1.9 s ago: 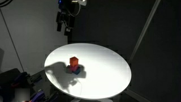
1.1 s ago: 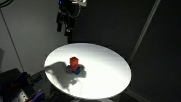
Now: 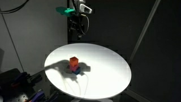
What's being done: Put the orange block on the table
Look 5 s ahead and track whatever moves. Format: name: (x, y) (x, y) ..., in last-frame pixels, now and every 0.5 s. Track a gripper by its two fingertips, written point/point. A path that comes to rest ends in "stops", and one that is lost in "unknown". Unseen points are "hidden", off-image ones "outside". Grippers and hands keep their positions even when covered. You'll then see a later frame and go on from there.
orange block: (74, 61) (74, 61) (74, 61) (74, 61) (74, 61) (74, 61) (74, 61) (74, 61) (74, 62) (76, 60) (77, 56)
gripper: (78, 40)/(71, 36) (80, 46)/(73, 41) (81, 51)/(74, 46) (80, 52)/(73, 48) (79, 54)/(72, 51) (78, 58)/(72, 54) (77, 60)/(71, 56) (77, 61)/(72, 57) (77, 62)/(74, 59) (78, 60)/(75, 58) (80, 55)/(77, 53)

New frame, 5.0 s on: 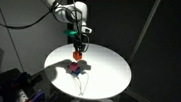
orange block: (77, 56) (82, 57) (86, 59) (87, 62) (88, 64) (87, 65) (87, 67) (87, 71) (87, 74) (86, 77) (86, 78)
gripper: (80, 55)/(77, 53) (85, 57)/(82, 54) (89, 59)/(85, 56) (90, 62)/(87, 60) (90, 64)/(87, 61) (90, 64)/(87, 61) (90, 67)/(87, 64) (89, 71)/(87, 68) (88, 75)/(86, 72) (88, 77)/(86, 74) (88, 78)/(86, 74)

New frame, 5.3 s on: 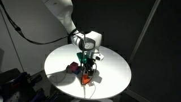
gripper: (88, 78)/(86, 74) (89, 78)/(86, 72) (88, 75)/(84, 69) (86, 69)/(80, 64) (82, 65)/(75, 60) (75, 61)/(68, 57) (68, 57)/(60, 52) (64, 52)/(56, 47) (62, 49)/(54, 44) (59, 46)/(51, 41) (57, 43)/(49, 38)

